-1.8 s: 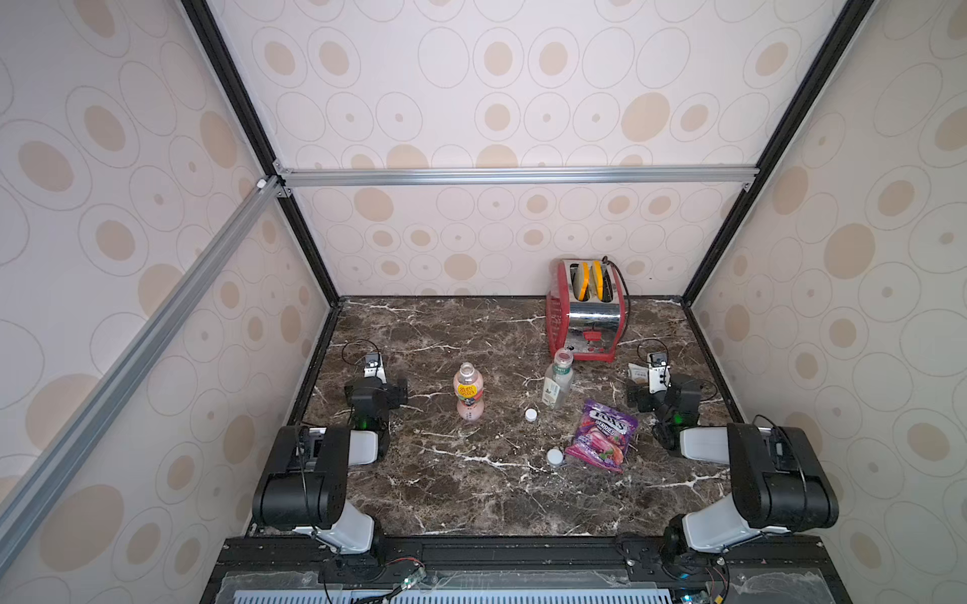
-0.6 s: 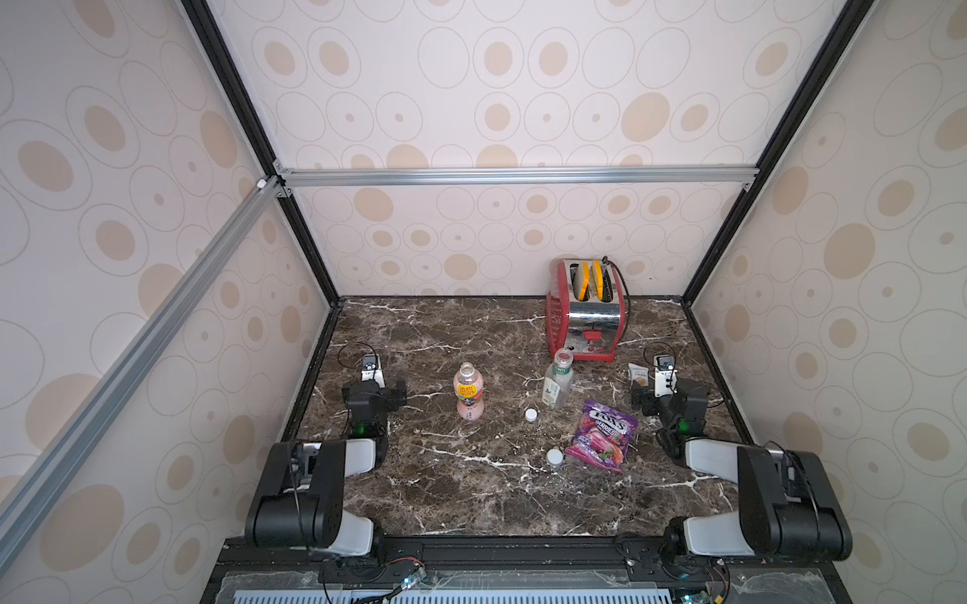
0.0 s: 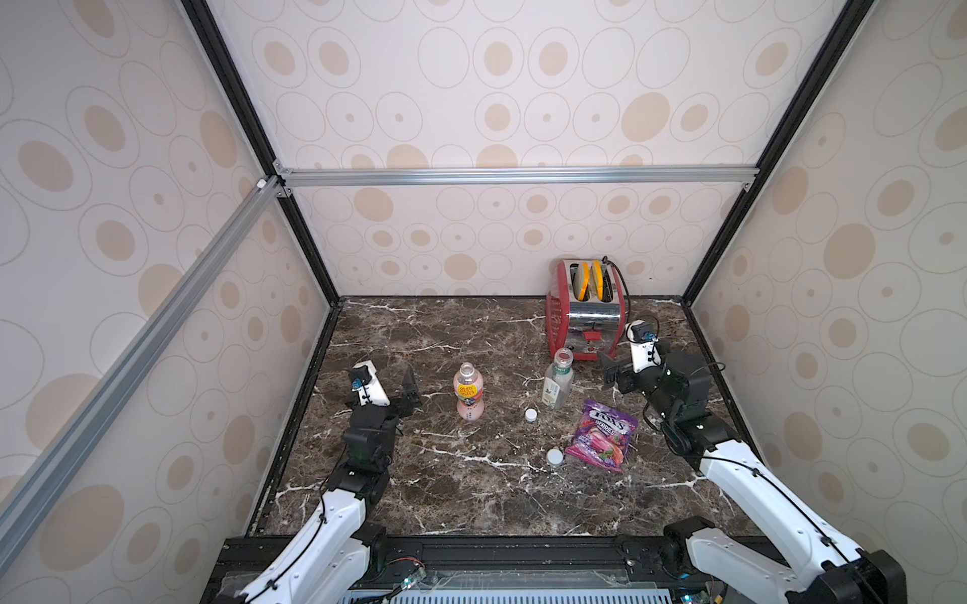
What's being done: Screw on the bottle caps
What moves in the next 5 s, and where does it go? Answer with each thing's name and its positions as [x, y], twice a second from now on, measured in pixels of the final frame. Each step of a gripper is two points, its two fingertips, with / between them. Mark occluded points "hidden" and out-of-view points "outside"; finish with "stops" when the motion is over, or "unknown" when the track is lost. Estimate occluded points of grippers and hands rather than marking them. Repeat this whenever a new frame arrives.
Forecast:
pink bottle with yellow label: [468, 391] [468, 391] [468, 391] [468, 391] [468, 390] [470, 390] [474, 400] [474, 414] [472, 419] stops
robot's left gripper: [369, 379]/[409, 369] [423, 401]/[458, 415] [443, 394]/[475, 414] [451, 370]/[483, 393] [458, 370]/[487, 392] [459, 368]/[484, 387] [471, 372]/[488, 390] [470, 395]/[487, 413] stops
robot's right gripper: [599, 353]/[639, 339] [568, 380]/[596, 356] [560, 388]/[583, 361] [557, 390]/[579, 362] [556, 391]/[577, 363] [555, 392]/[575, 365] [544, 397]/[564, 368] [525, 417]/[541, 389] [521, 421]/[532, 403] stops

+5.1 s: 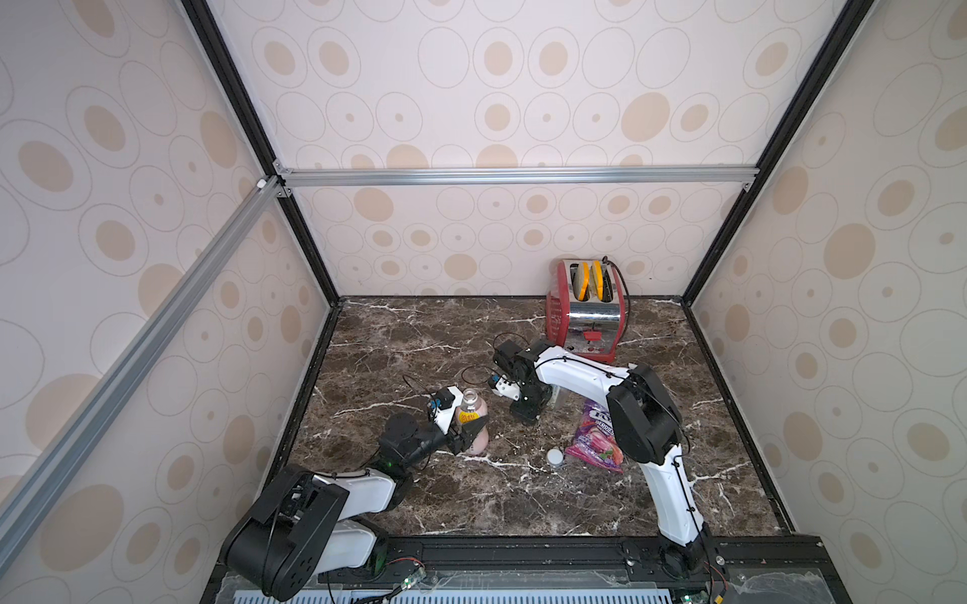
pink bottle with yellow label: [473, 423] [474, 423] [476, 423] [476, 423] [476, 423] [477, 423] [478, 423] [480, 424] [485, 426] [500, 430] [509, 431]
robot's left gripper: [471, 399]/[488, 417] [473, 400]/[489, 418] [474, 400]/[490, 418] [475, 400]/[491, 418] [476, 400]/[491, 418] [476, 400]/[492, 418] [477, 399]/[492, 417] [477, 399]/[493, 418] [479, 398]/[496, 418] [504, 407]/[516, 432] [515, 404]/[528, 434]
robot's right gripper: [525, 425]/[535, 408] [525, 432]/[534, 418] [527, 433]/[535, 420] [526, 432]/[534, 419] [526, 431]/[534, 418] [527, 431]/[534, 419] [528, 431]/[534, 421] [526, 433]/[534, 420] [528, 432]/[534, 423] [548, 408]/[554, 397] [541, 407]/[547, 396]

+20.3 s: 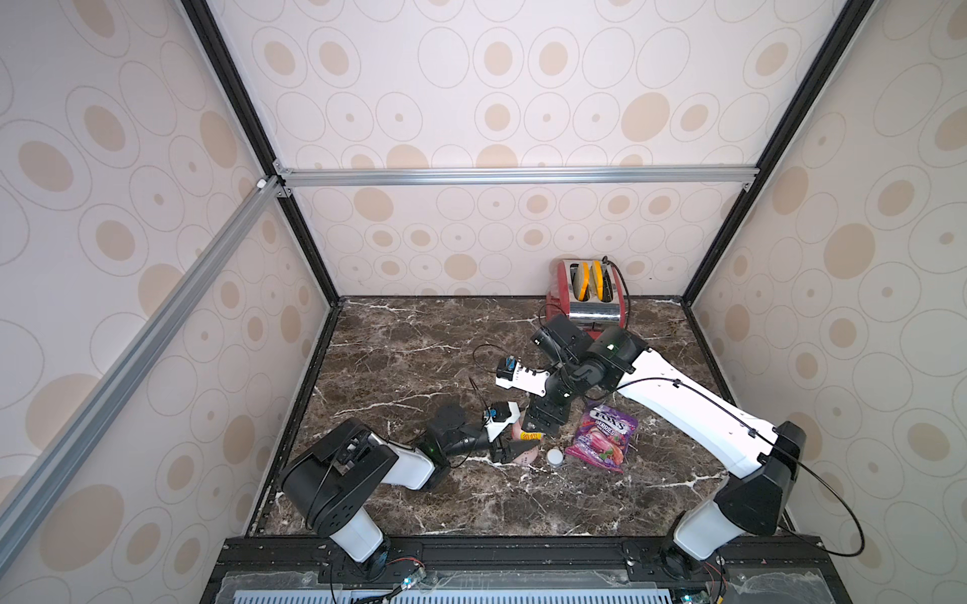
robot's right gripper: [525, 429]/[534, 398] [529, 409]/[537, 392] [525, 410]/[531, 398] [521, 415]/[528, 403] [525, 414]/[531, 404] [525, 412]/[530, 405] [527, 408]/[531, 403] [525, 404]/[530, 399] [531, 401]/[536, 395] [528, 406]/[538, 395] [522, 412]/[532, 403]

